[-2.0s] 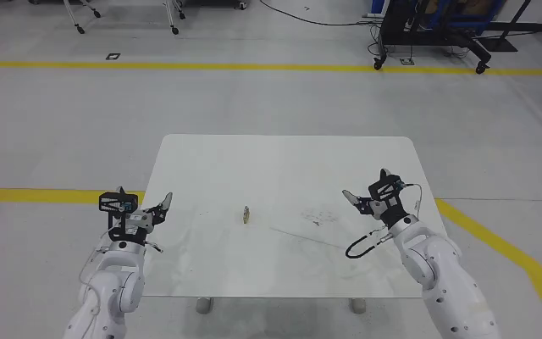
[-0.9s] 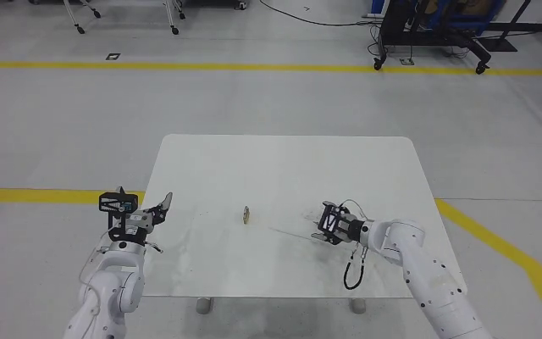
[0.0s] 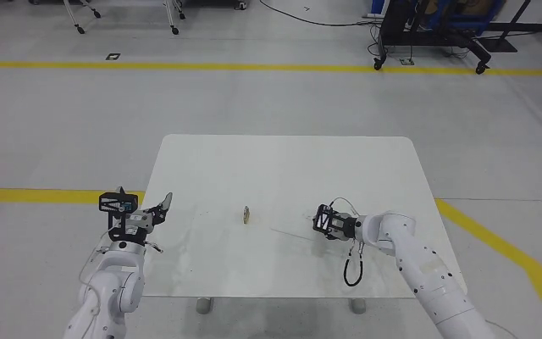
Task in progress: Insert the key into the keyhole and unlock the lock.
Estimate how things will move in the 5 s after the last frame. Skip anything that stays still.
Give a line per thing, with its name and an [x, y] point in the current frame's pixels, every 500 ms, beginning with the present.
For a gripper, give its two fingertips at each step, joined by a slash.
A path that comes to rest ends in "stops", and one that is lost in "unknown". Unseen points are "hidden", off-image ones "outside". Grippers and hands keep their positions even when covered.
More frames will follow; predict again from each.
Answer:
small silver key: hidden hidden [316, 214] [319, 212] [315, 209] [308, 211] [304, 205] [301, 204] stops
robot's left gripper: [124, 189]/[178, 195] [124, 189]/[178, 195] [124, 189]/[178, 195] [115, 187]/[171, 193] [207, 172]/[230, 174] [239, 181]/[255, 185] [286, 192]/[279, 195] [296, 201]/[293, 205] [298, 204]/[296, 207] [299, 207]/[298, 209] [299, 208]/[299, 208]
robot's right gripper: [314, 223]/[314, 223] [314, 222]/[314, 221] [311, 220]/[311, 220] [320, 208]/[320, 208] [315, 205]/[315, 205] [314, 206]/[314, 205] [310, 195]/[310, 195] [303, 198]/[303, 197] [303, 199]/[303, 199] stops

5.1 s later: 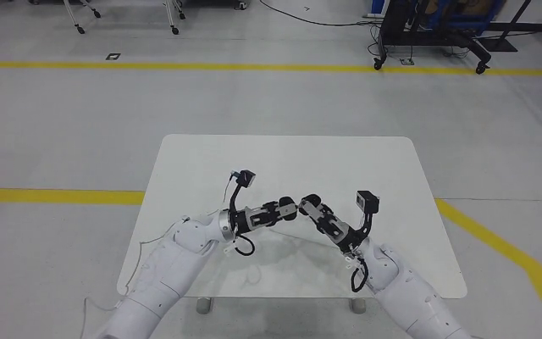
small silver key: [299, 207] [297, 207] [296, 217] [297, 230] [300, 236] [305, 232] [311, 221] stops
robot's left gripper: [298, 207]/[298, 207] [297, 205]/[297, 205] [292, 224]/[292, 224] [296, 235]/[296, 235] [298, 238]/[298, 238] [298, 234]/[298, 235] [288, 216]/[296, 252] [246, 187]/[269, 223] [219, 198]/[255, 226] [232, 199]/[260, 219] [246, 207]/[248, 208]
robot's right gripper: [304, 204]/[302, 199] [312, 217]/[305, 196] [302, 251]/[307, 209] [303, 247]/[305, 223] [301, 242]/[301, 232] [301, 238]/[301, 238] [315, 221]/[315, 221] stops

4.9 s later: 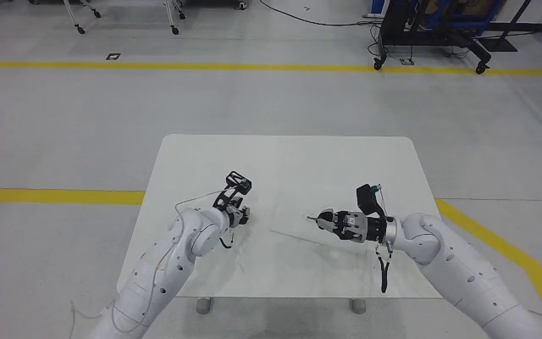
small silver key: [313, 219] [313, 219] [313, 219] [313, 219] [313, 219] [313, 219] [308, 208] [305, 202] [302, 192] [302, 185] [306, 185]
brass padlock: [246, 215] [245, 215] hidden hidden [240, 220] [246, 209] [260, 198] [264, 202] [272, 197] [276, 185] [288, 176]
robot's left gripper: [242, 204]/[252, 211] [246, 209]/[247, 210] [245, 211]/[245, 211] [240, 210]/[249, 216] [239, 214]/[239, 214] [247, 204]/[247, 204] [261, 190]/[262, 190] [262, 188]/[262, 188] [282, 184]/[282, 184] [284, 177]/[284, 177] [296, 170]/[296, 170]
robot's right gripper: [315, 221]/[315, 221] [315, 221]/[315, 221] [315, 221]/[315, 221] [315, 221]/[315, 221] [315, 221]/[315, 221] [315, 221]/[315, 221] [309, 210]/[309, 210] [309, 210]/[309, 209] [302, 189]/[302, 189] [303, 187]/[303, 187] [308, 187]/[308, 187]

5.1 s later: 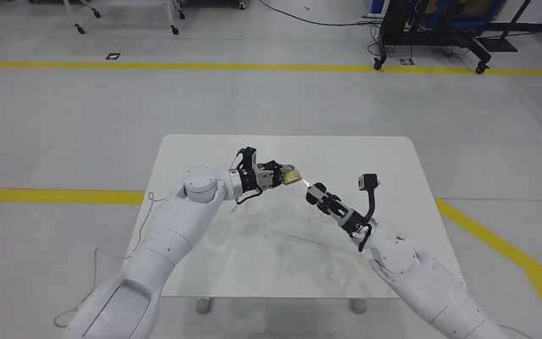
small silver key: [307, 185] [308, 189] [304, 189] [300, 190] [298, 189] [300, 185] [299, 184] stops
robot's right gripper: [308, 187]/[308, 187] [307, 190]/[307, 190] [302, 196]/[302, 196] [301, 190]/[300, 190] [300, 188]/[300, 188] [301, 186]/[301, 186] [304, 182]/[304, 182] [297, 187]/[297, 187] [294, 185]/[294, 185] [302, 180]/[302, 180] [300, 180]/[300, 180]

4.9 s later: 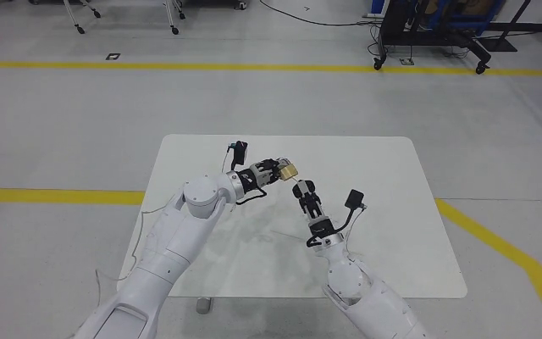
robot's right gripper: [300, 180]/[300, 180] [299, 180]/[299, 180] [292, 183]/[292, 183] [295, 180]/[295, 180] [297, 175]/[299, 183] [302, 177]/[304, 190] [331, 174]/[314, 179] [298, 174]/[298, 174] [295, 171]/[295, 171] [297, 181]/[289, 190] [300, 179]/[292, 186]

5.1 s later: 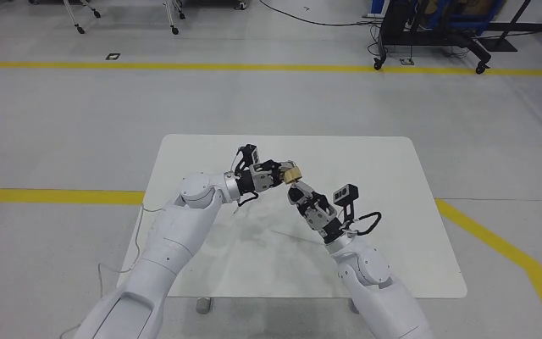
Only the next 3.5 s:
small silver key: [295, 183] [290, 186] [289, 185] [289, 193] [307, 209] [315, 212] [308, 216] [308, 216]
brass padlock: [291, 172] [290, 173] [288, 172] [289, 181] [302, 199] [310, 203] stops
robot's left gripper: [298, 166]/[297, 165] [299, 166]/[299, 165] [297, 161]/[297, 160] [297, 167]/[297, 166] [305, 190]/[305, 189] [308, 204]/[315, 201] [291, 168]/[323, 164] [265, 141]/[304, 153]
robot's right gripper: [297, 180]/[291, 185] [291, 184]/[291, 185] [292, 183]/[291, 183] [313, 178]/[291, 198] [380, 178]/[342, 194] [380, 178]/[342, 194] [380, 178]/[342, 194] [464, 161]/[424, 163]

